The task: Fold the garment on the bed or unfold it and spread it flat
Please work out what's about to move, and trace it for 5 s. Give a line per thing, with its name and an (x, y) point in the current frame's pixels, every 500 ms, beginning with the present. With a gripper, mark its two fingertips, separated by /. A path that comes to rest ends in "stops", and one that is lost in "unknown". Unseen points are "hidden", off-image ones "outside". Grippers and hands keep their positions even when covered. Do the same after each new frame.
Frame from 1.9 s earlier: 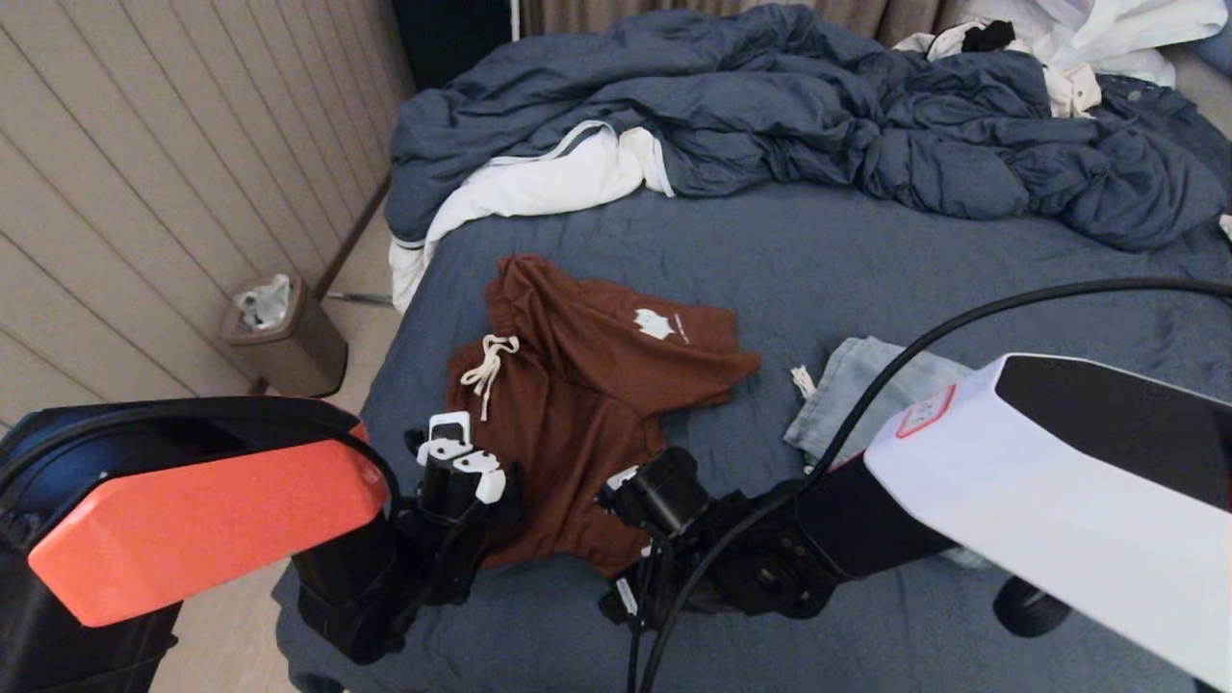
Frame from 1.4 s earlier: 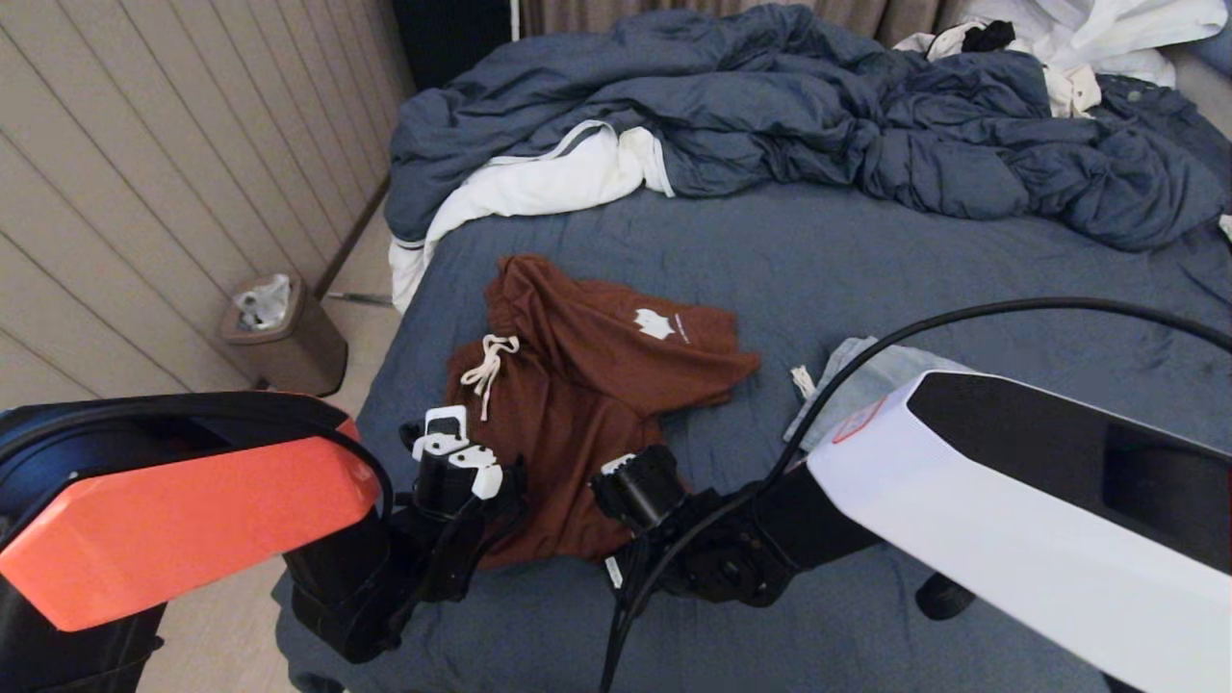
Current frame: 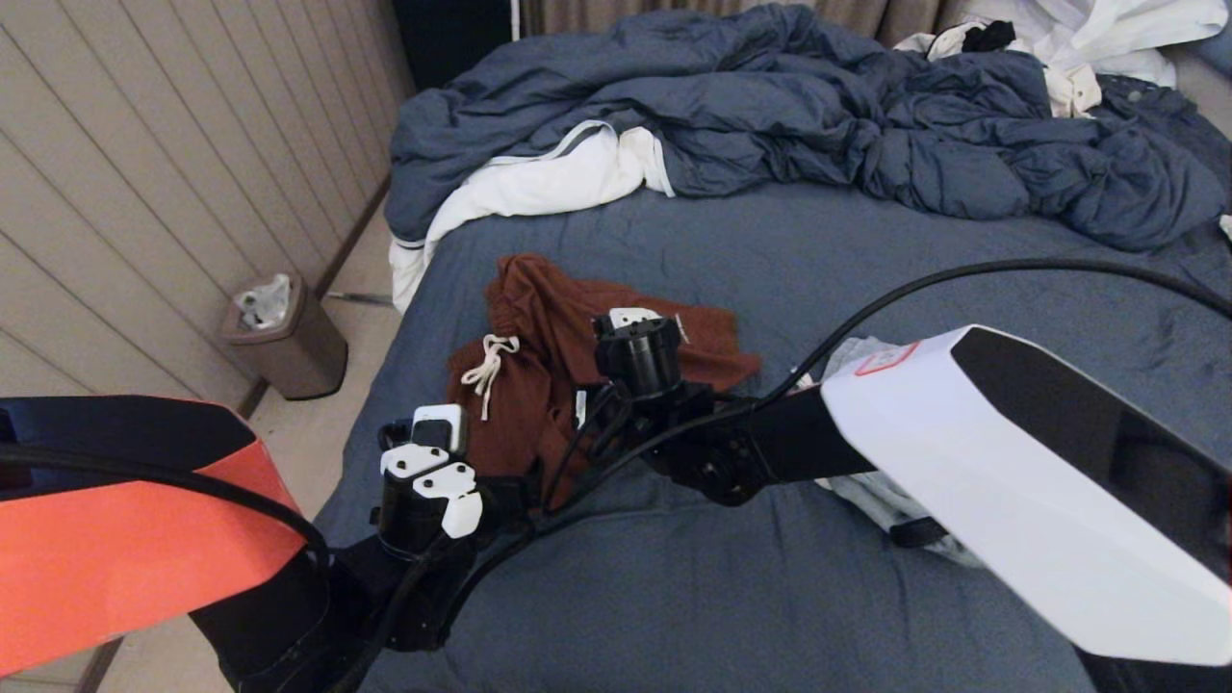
brown shorts: (578, 389) (578, 389) (578, 389) (578, 389) (578, 389) (578, 390) (582, 398) (586, 406) (590, 417) (595, 439) (599, 456)
robot's left gripper: (457, 463)/(545, 457) (487, 449)/(585, 458) (543, 487)/(636, 507) (532, 485)/(614, 499) (512, 453)/(590, 458) (535, 455)/(567, 457) (579, 511)/(580, 511) (552, 560)/(554, 560) (562, 585)/(564, 586) (547, 616)/(549, 617) (505, 637)/(545, 657)
robot's right gripper: (607, 383)/(611, 383) (603, 393)/(606, 393) (603, 392)/(607, 392) (604, 387)/(608, 387) (604, 388)/(607, 388) (604, 388)/(608, 387) (612, 395)/(616, 395) (660, 438)/(664, 437) (688, 496)/(692, 495) (700, 563)/(704, 561) (686, 600)/(728, 571)

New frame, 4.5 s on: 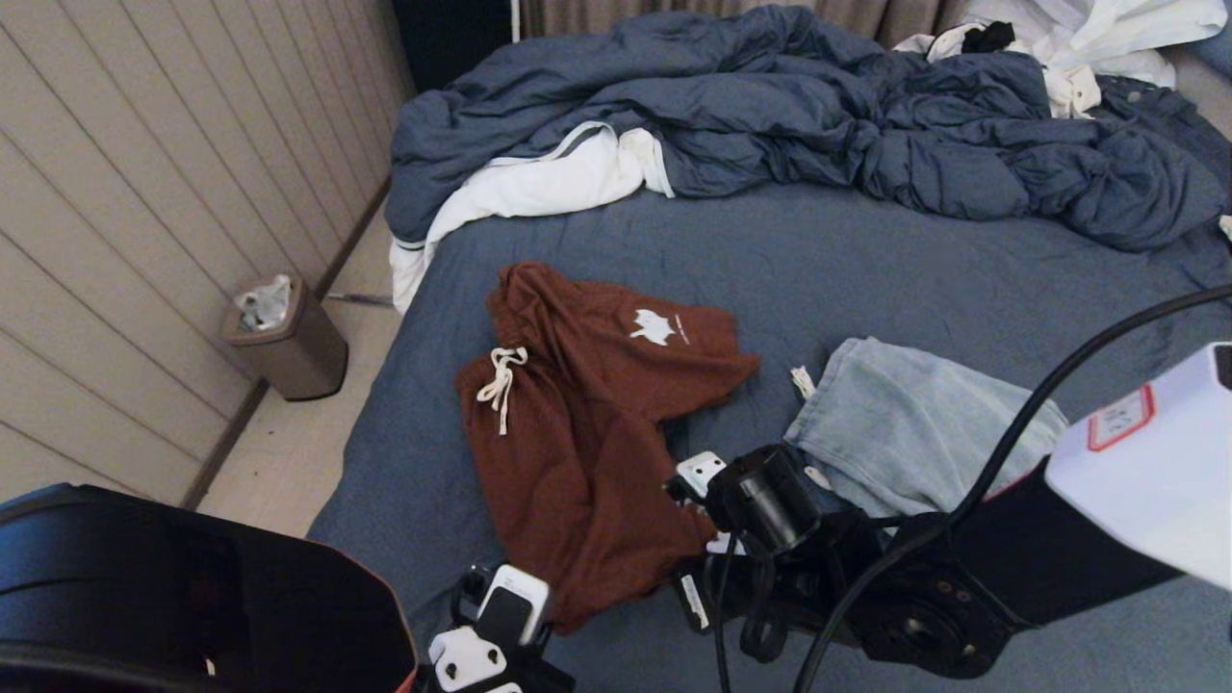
light blue denim shorts: (924, 445) (924, 445) (924, 445) (924, 445) (924, 445) (924, 445) (924, 445) (924, 445) (924, 445) (900, 444) (825, 427)
robot's left gripper: (548, 614)/(550, 615) (507, 637)/(542, 655) (485, 585)/(564, 620) (493, 448)/(536, 451) (506, 450)/(508, 450) (463, 459)/(464, 459) stops
robot's right gripper: (700, 561)/(704, 559) (686, 599)/(727, 572) (672, 543)/(738, 509) (744, 431)/(789, 425) (913, 386)/(916, 387) (957, 424)/(971, 425) (904, 456)/(966, 453) (866, 465)/(941, 461) (872, 477)/(930, 474) (883, 472)/(890, 472) (821, 432)/(828, 432)

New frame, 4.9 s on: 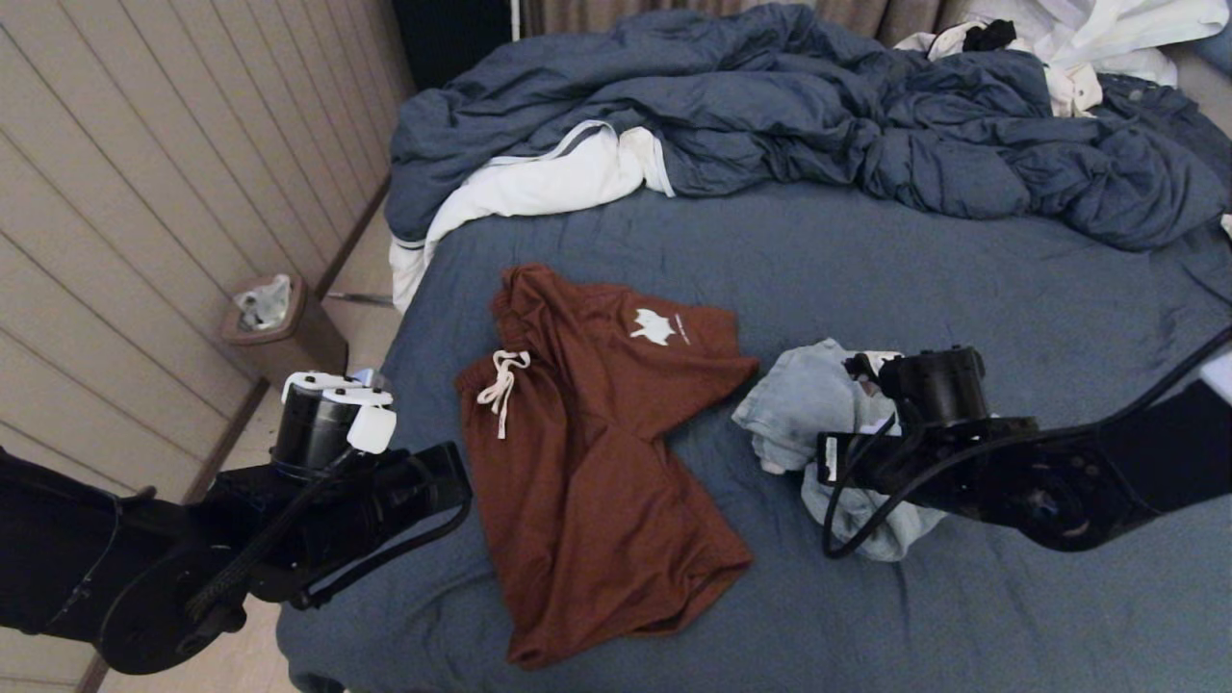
light blue denim shorts: (847, 443) (764, 383) (843, 420) (850, 438) (729, 397) (726, 415) (742, 443) (756, 463) (767, 474) (785, 485) (824, 494)
robot's right gripper: (835, 445)/(842, 445) (801, 371)/(809, 372) (884, 405)/(891, 406) (898, 435)/(905, 437) (765, 373)/(771, 374) (769, 366)/(774, 369) (785, 419)/(813, 431) (830, 424)/(883, 448) (878, 397)/(921, 421) (768, 382)/(770, 383) (753, 469)/(756, 469)

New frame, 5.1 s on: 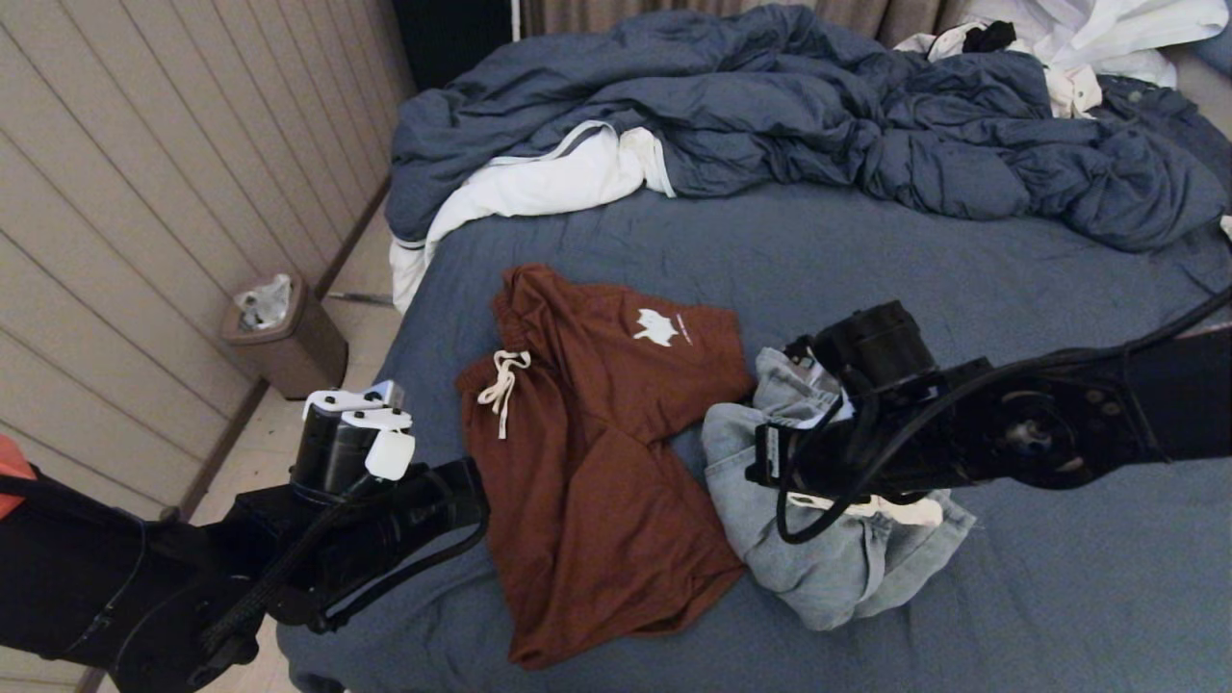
light blue denim shorts: (830, 495) (830, 495) (830, 495) (827, 495) (822, 499) (808, 511) (807, 514) (807, 513) (808, 511) (803, 514) (778, 535)
robot's right gripper: (761, 471)/(764, 472) (860, 442)/(863, 443) (960, 405)/(963, 406) (921, 434)/(924, 435) (831, 477)/(834, 477) (707, 520)/(709, 520) (649, 567)/(652, 566) (766, 445)/(768, 445) (866, 410)/(868, 411) (775, 485)/(777, 485) (673, 592)/(675, 591)

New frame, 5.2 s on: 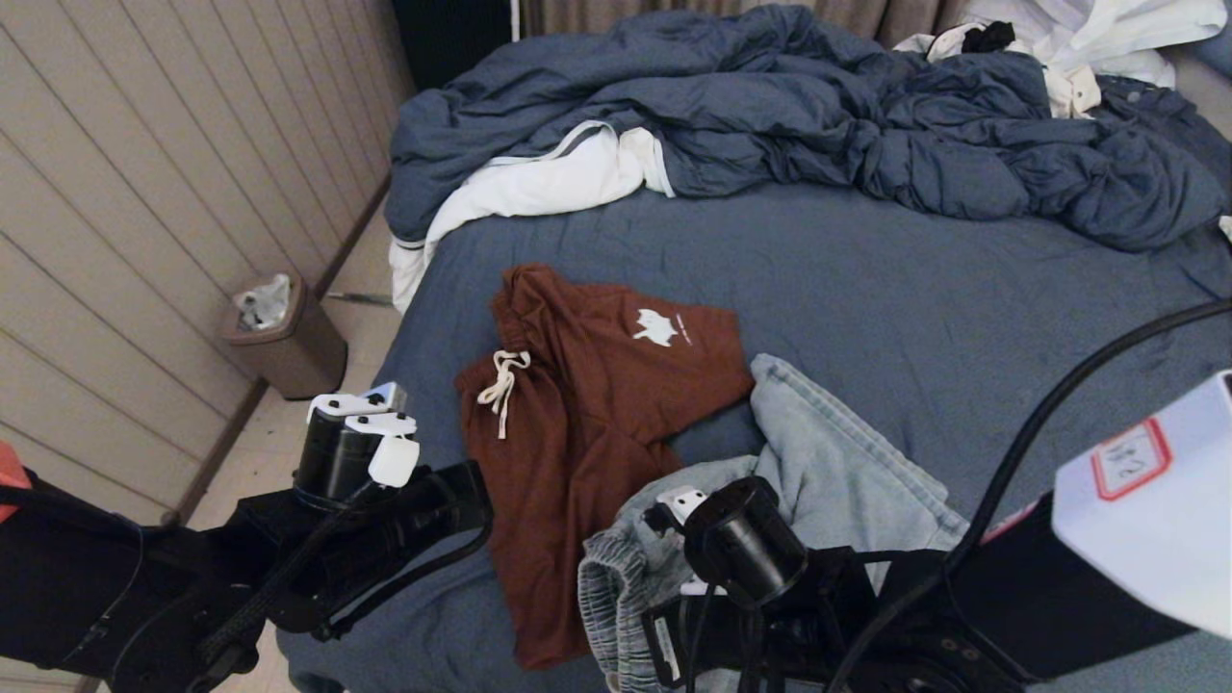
robot's left gripper: (484, 477)/(486, 476) (484, 480)/(486, 479) (551, 514)/(556, 514) (577, 548)/(639, 555) (588, 544)/(671, 554) (609, 546)/(650, 551) (631, 552)/(634, 552) (626, 539)/(630, 539) (623, 538)/(626, 539) (617, 535)/(620, 536) (612, 531)/(615, 532)
robot's right gripper: (660, 611)/(662, 610) (717, 498)/(719, 497) (841, 417)/(844, 418) (857, 421)/(860, 421) (856, 426)/(858, 426) (855, 426)/(858, 426) (855, 424)/(857, 424) (842, 385)/(847, 385) (789, 374)/(834, 378) (755, 369)/(814, 372) (762, 382)/(804, 382)

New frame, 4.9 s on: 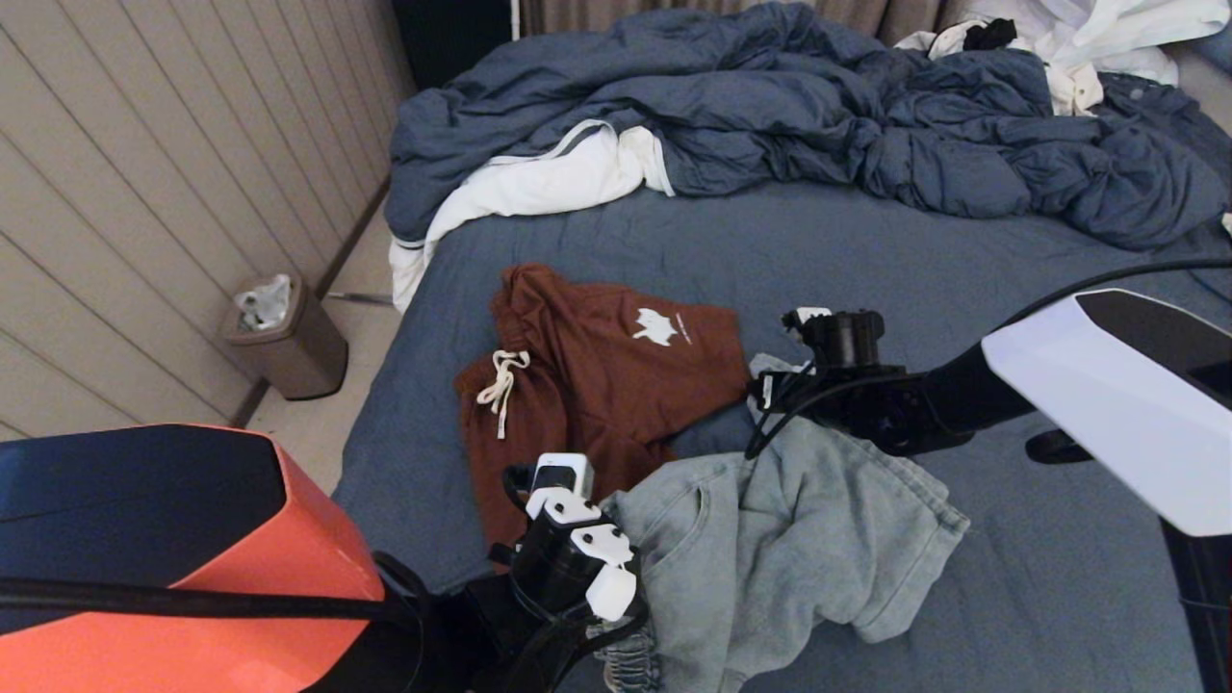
light blue denim shorts: (768, 543) (767, 539) (751, 501) (727, 448) (774, 391) (857, 454) (893, 426) (899, 414) (862, 432) (834, 413) (830, 427)
robot's left gripper: (612, 532)/(615, 532) (611, 529)/(614, 530) (596, 466)/(599, 466) (551, 380)/(555, 380) (551, 315)/(555, 314) (596, 328)/(600, 328) (658, 324)/(662, 324) (684, 338)/(688, 338) (679, 353)/(682, 353) (647, 320)/(650, 319) (619, 322)/(665, 319)
robot's right gripper: (759, 381)/(807, 382) (785, 377)/(788, 377) (805, 350)/(808, 350) (882, 290)/(886, 291) (1018, 266)/(1022, 267) (1127, 302)/(1132, 302) (1156, 299)/(1162, 300) (1146, 297)/(1152, 298) (1056, 334)/(1060, 335) (1004, 342)/(1008, 343) (965, 341)/(1018, 352)

